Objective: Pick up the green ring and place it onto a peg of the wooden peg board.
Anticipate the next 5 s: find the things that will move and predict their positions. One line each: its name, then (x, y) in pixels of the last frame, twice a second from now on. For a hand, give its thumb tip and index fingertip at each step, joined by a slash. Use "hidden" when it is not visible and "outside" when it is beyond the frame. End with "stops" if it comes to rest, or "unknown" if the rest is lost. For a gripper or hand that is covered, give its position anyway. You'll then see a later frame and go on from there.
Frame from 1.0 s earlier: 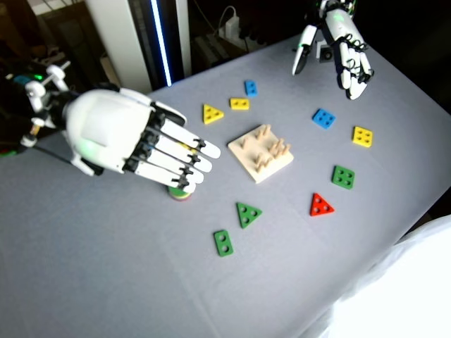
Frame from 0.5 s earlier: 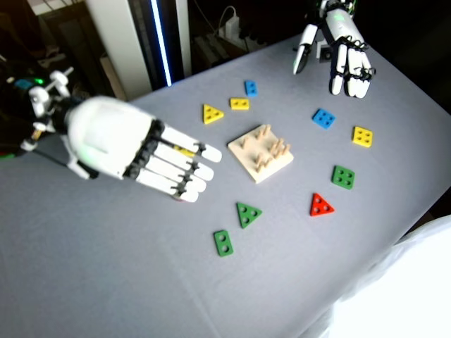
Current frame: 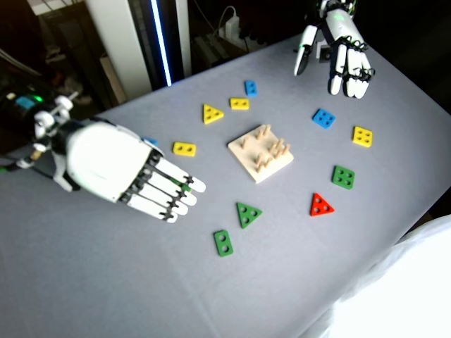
left robot hand: (164, 159)/(204, 189) (169, 177)/(214, 189) (170, 181)/(204, 191) (176, 180)/(202, 187) (210, 154)/(236, 160) (240, 131)/(265, 134) (243, 128)/(269, 128) (241, 131)/(267, 130) (239, 133)/(266, 132) (239, 134)/(265, 133) (239, 132)/(269, 128)
right robot hand: (296, 75)/(333, 94) (297, 75)/(333, 94) (297, 75)/(333, 93) (297, 74)/(333, 92) (298, 74)/(334, 93) (300, 73)/(338, 94) (303, 73)/(343, 94) stops

